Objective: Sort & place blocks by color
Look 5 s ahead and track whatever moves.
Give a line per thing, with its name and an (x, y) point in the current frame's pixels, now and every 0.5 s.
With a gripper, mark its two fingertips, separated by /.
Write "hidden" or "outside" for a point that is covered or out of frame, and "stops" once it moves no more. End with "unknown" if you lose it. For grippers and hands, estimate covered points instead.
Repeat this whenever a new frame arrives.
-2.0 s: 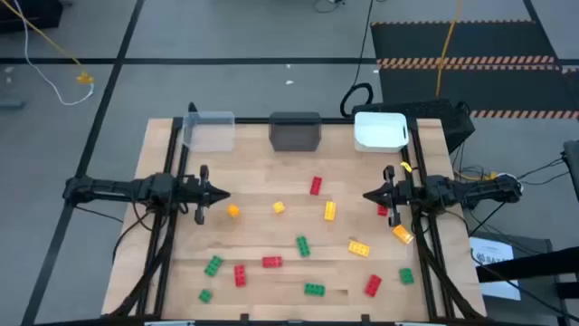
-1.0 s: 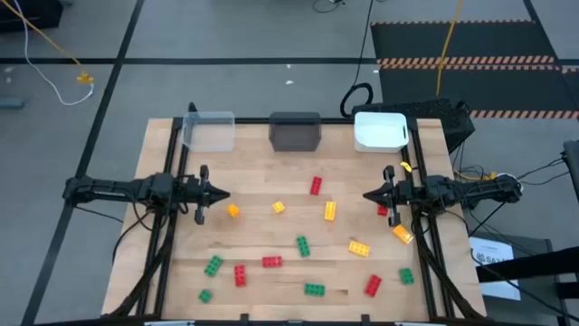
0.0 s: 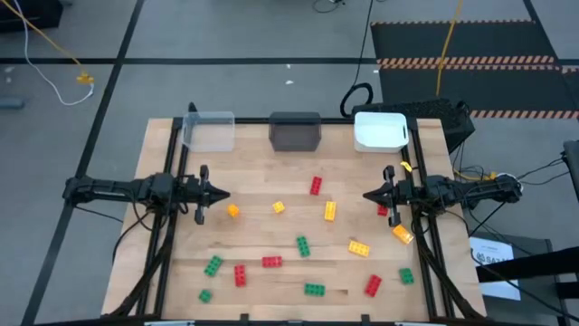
robot's left gripper: (231, 196)/(231, 197) (231, 196)/(231, 197) (228, 189)/(228, 190) (220, 182)/(220, 184) (221, 156)/(227, 173) (238, 144)/(246, 161) (254, 129)/(264, 144) stops
robot's right gripper: (362, 198)/(362, 198) (363, 197)/(363, 197) (363, 195)/(363, 195) (378, 180)/(379, 176) (358, 166)/(365, 148) (348, 164)/(351, 148) (378, 188)/(386, 177) (392, 207)/(402, 196) (379, 208)/(389, 199) (379, 211)/(389, 202) (381, 214)/(391, 206)

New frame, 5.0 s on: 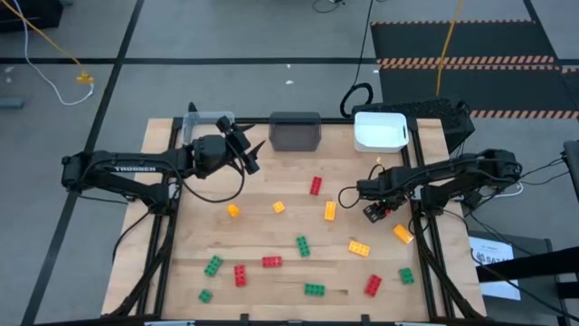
small red block: (385, 208) (386, 208) (387, 208) hidden hidden hidden hidden (376, 141) stops
robot's left gripper: (256, 125)/(266, 140) (256, 125)/(266, 140) (256, 125)/(266, 140) (256, 125)/(266, 140) (256, 124)/(266, 139) (256, 124)/(266, 139) (256, 125)/(266, 140) (256, 125)/(265, 140) (255, 123)/(265, 138) (255, 127)/(265, 142) (245, 166)/(251, 180)
robot's right gripper: (381, 214)/(391, 206) (377, 208)/(389, 201) (381, 207)/(389, 202) (381, 203)/(386, 199) (367, 147)/(372, 142) (379, 129)/(385, 126) (380, 130)/(388, 126) (371, 132)/(382, 125) (339, 161)/(345, 149) (333, 195)/(335, 181) (333, 205)/(334, 190)

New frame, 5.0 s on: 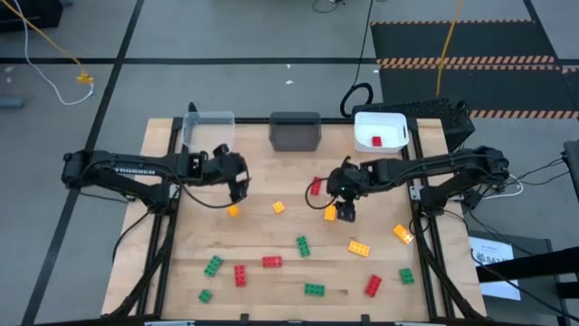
small orange-yellow block: (233, 210) (233, 210) (233, 210) hidden hidden hidden hidden hidden (211, 138) stops
robot's left gripper: (245, 166)/(251, 180) (236, 191)/(242, 204) (231, 201)/(235, 215) (232, 202)/(237, 215) (232, 207)/(235, 213) (231, 189)/(234, 195) (215, 134)/(221, 138) (202, 129)/(209, 132) (206, 132)/(214, 136) (205, 133)/(216, 140) (222, 127)/(232, 136)

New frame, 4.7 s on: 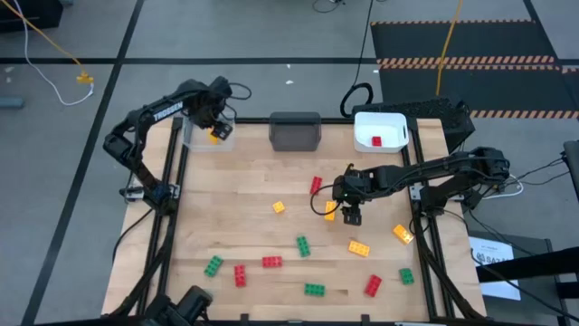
long green block: (214, 265) (214, 265) (214, 265) (214, 265) hidden hidden hidden hidden (270, 144) (291, 120) (291, 118)
robot's left gripper: (204, 127)/(216, 134) (230, 148)/(239, 159) (229, 201)/(237, 214) (215, 249)/(226, 259) (206, 258)/(217, 268) (208, 261)/(219, 271) (218, 255)/(224, 260) (246, 195)/(251, 201) (264, 139)/(268, 145) (290, 118)/(294, 124) (282, 118)/(287, 123)
robot's right gripper: (340, 209)/(341, 195) (340, 209)/(341, 195) (341, 210)/(342, 196) (336, 209)/(338, 195) (336, 209)/(338, 195) (336, 209)/(338, 195) (336, 209)/(338, 195) (327, 207)/(329, 194) (325, 207)/(327, 193) (324, 209)/(326, 195) (323, 211)/(324, 197)

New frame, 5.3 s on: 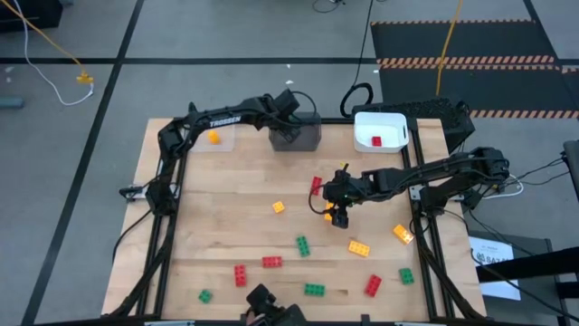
robot's left gripper: (280, 120)/(287, 127) (276, 121)/(287, 132) (279, 139)/(286, 153) (273, 185)/(276, 200) (275, 190)/(274, 204) (281, 193)/(281, 207) (277, 197)/(283, 209) (277, 202)/(281, 214) (278, 203)/(280, 210) (271, 170)/(273, 177) (238, 123)/(245, 128)

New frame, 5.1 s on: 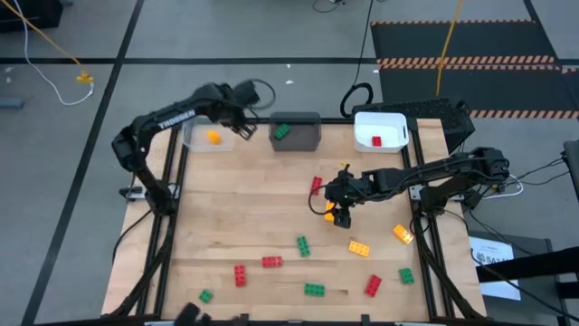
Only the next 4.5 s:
robot's left gripper: (230, 119)/(237, 124) (210, 124)/(218, 127) (214, 127)/(223, 130) (214, 127)/(228, 133) (231, 131)/(243, 139) (255, 181)/(262, 194) (276, 185)/(283, 199) (278, 160)/(286, 172) (267, 161)/(274, 173) (262, 160)/(269, 172)
robot's right gripper: (327, 211)/(328, 197) (326, 211)/(328, 197) (326, 211)/(328, 197) (326, 211)/(328, 197) (326, 211)/(328, 197) (325, 208)/(327, 194) (320, 195)/(326, 183) (318, 185)/(318, 170) (321, 189)/(314, 177) (320, 192)/(310, 183)

